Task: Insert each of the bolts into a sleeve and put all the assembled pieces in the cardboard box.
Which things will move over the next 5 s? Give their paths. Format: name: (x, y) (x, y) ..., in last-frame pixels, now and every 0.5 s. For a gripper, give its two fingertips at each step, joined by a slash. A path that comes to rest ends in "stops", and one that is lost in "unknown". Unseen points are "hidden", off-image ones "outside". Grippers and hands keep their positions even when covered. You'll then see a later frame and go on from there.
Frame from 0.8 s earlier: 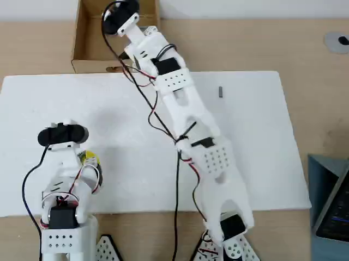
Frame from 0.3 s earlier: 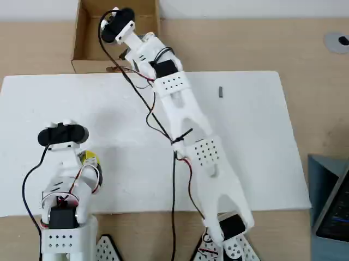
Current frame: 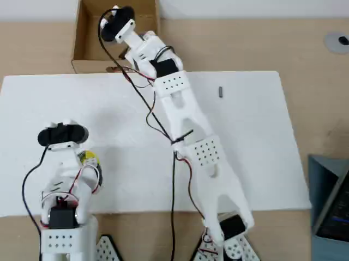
black sleeve with copper-coloured bolt: (125, 52) (114, 49) (116, 50) (122, 51) stops
right gripper: (130, 49)/(142, 38) (129, 43)/(143, 30) (134, 37)/(145, 28) (146, 34)/(157, 25) (179, 46)/(190, 38) (215, 79)/(227, 74) (220, 113)/(233, 109) (221, 136)/(232, 133) (216, 148)/(225, 146) (214, 152)/(220, 151) (214, 153)/(220, 151)

